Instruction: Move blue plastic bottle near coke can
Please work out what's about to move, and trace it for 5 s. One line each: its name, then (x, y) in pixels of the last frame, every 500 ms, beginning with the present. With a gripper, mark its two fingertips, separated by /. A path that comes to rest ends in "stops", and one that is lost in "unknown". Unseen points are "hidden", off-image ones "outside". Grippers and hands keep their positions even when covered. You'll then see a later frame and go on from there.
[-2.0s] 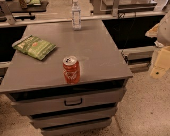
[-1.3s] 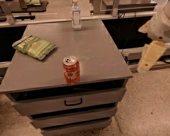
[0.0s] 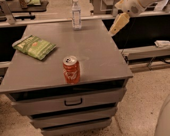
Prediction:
robot gripper: (110, 35)/(116, 6) (106, 35)/(115, 8) (102, 35)/(114, 11) (97, 33)/(112, 11) (90, 26)/(107, 7) (84, 19)/(102, 4) (79, 15)/(97, 2) (76, 14)/(93, 2) (71, 14)/(89, 2) (68, 16)/(84, 5) (66, 18)/(80, 7)

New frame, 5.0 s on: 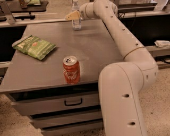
clear plastic bottle: (76, 15) (76, 15) (78, 15) (81, 13) (86, 9) (87, 13) (83, 21) (85, 23) (87, 30) (90, 38) (90, 46)
robot gripper: (66, 18)/(80, 7) (70, 17)/(76, 10) (72, 16)/(77, 11) (76, 14)/(80, 9) (81, 11)/(85, 5) (82, 15)/(86, 7) (79, 26)/(83, 16) (81, 28)/(85, 17) (85, 36)/(88, 25) (89, 44)/(91, 31) (90, 53)/(92, 39)

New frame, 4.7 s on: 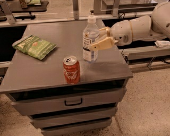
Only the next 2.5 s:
clear plastic bottle: (91, 40) (90, 49) (90, 54) (89, 56) stops
robot gripper: (90, 47)/(92, 34) (90, 55)/(92, 41) (90, 61)/(92, 46) (90, 64)/(90, 48) (90, 66)/(90, 48) (100, 70)/(92, 41)

